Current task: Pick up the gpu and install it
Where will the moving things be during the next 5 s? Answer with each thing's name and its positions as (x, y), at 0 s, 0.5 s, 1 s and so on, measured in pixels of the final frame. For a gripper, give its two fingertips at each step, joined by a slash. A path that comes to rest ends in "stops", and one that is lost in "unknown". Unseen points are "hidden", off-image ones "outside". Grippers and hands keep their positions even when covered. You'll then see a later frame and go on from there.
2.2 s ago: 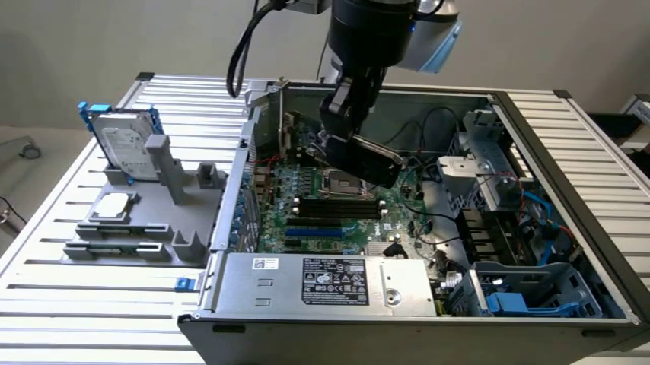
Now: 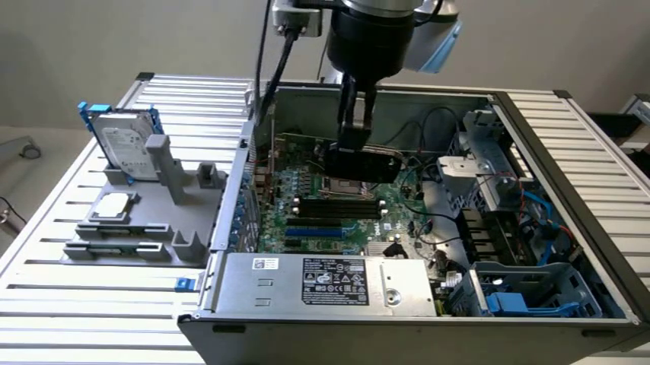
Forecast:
graphics card with black cooler: (339, 159) (338, 162) (336, 165) (330, 170) (324, 175) (323, 178) (322, 181) (321, 187) (320, 191) (319, 195) (317, 199)
gripper: (343, 150)/(342, 159) (342, 152)/(343, 161) (342, 157)/(343, 166) (336, 162)/(338, 170) (327, 166)/(329, 175) (326, 170)/(328, 179) (326, 173)/(328, 182) (326, 178)/(327, 187) (325, 183)/(326, 192) (324, 188)/(325, 197) (323, 192)/(324, 201)

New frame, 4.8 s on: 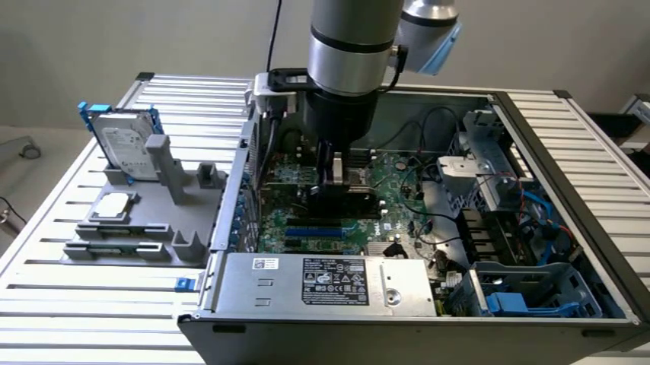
graphics card with black cooler: (318, 198) (316, 200) (314, 203) (313, 206) (312, 208) (312, 210) (311, 211) stops
gripper: (323, 191)/(324, 200) (322, 195)/(323, 204) (322, 197)/(323, 206) (321, 199)/(322, 208) (320, 201)/(321, 210) (319, 203)/(320, 212) (318, 204)/(319, 213) (317, 206)/(318, 215) stops

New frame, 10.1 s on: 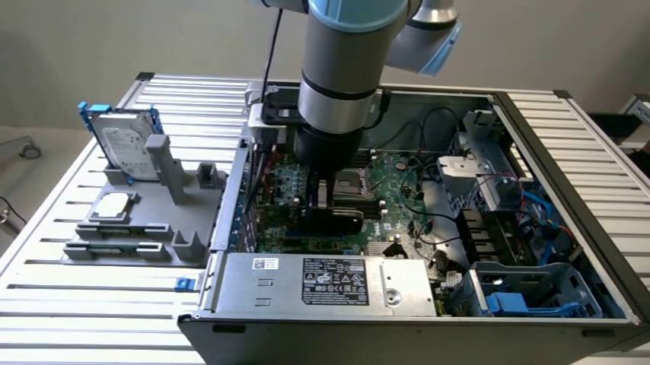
gripper: (312, 202)/(313, 225) (312, 195)/(313, 218) (312, 190)/(313, 209) (313, 196)/(313, 202) (313, 198)/(313, 199) (312, 200)/(312, 200) (311, 203)/(311, 203) stops

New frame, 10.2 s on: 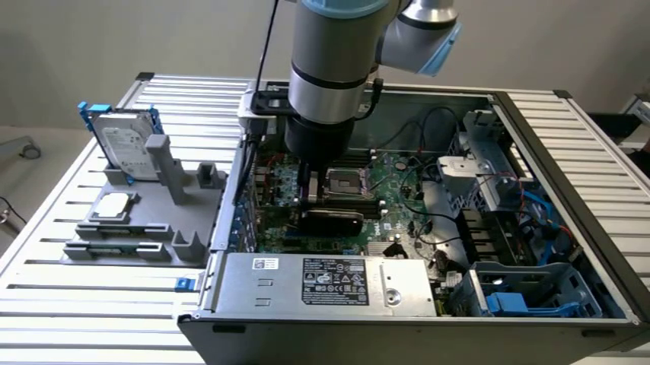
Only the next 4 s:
gripper: (305, 206)/(305, 206) (305, 199)/(305, 200) (304, 198)/(304, 198) (295, 198)/(295, 198) (287, 198)/(287, 199) (283, 199)/(283, 199) (281, 199)/(281, 199) (275, 197)/(275, 197) (269, 196)/(269, 196)

